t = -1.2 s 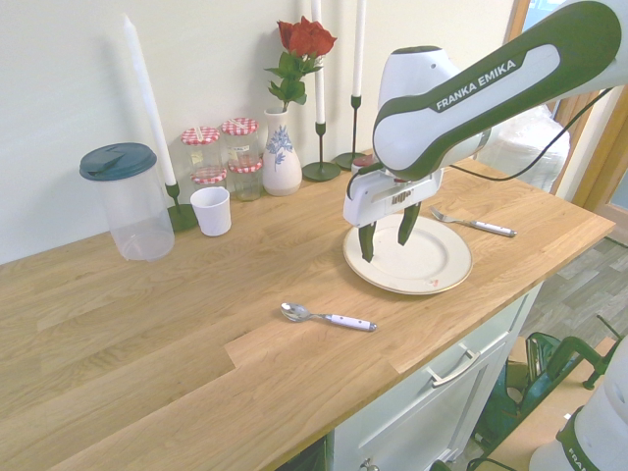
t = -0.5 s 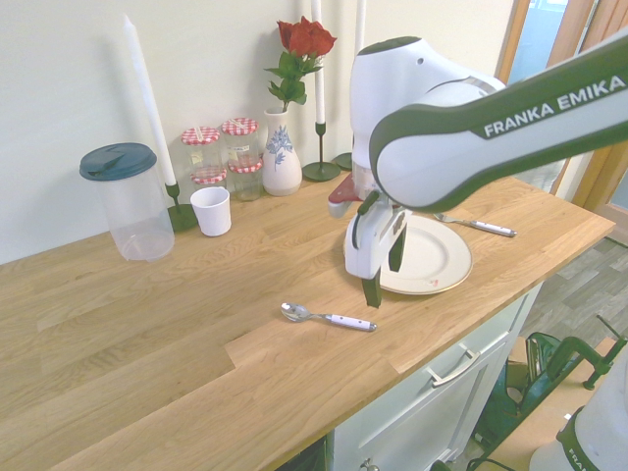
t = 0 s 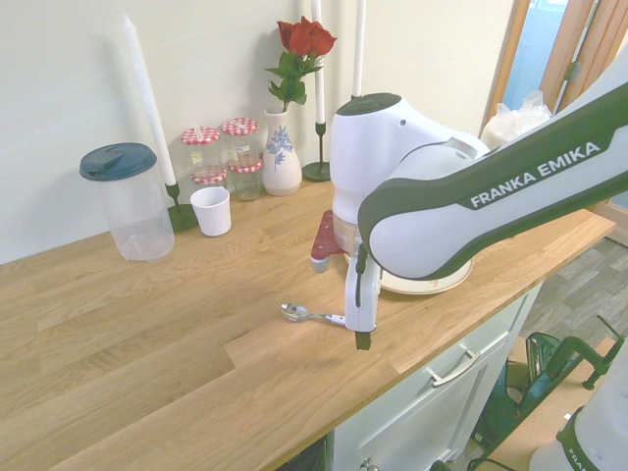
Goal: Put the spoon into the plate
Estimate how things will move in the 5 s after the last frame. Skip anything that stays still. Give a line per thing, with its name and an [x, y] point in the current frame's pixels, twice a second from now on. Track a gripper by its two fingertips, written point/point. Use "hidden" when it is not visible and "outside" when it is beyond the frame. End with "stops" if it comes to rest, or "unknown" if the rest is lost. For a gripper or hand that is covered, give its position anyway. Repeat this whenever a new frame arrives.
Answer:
spoon with white handle: [328, 318] [328, 318] [327, 319] [327, 318] [329, 301] [331, 284] [350, 239] [382, 211] [399, 225] [405, 238] [408, 243]
robot gripper: [363, 348]/[371, 302] [346, 353]/[356, 312] [339, 350]/[350, 318] [341, 341]/[348, 321] [344, 320]/[350, 305] [346, 299]/[351, 288] [363, 254]/[369, 246] [390, 225]/[398, 220] [406, 239]/[415, 234] [412, 251]/[421, 246] [414, 254]/[424, 249]

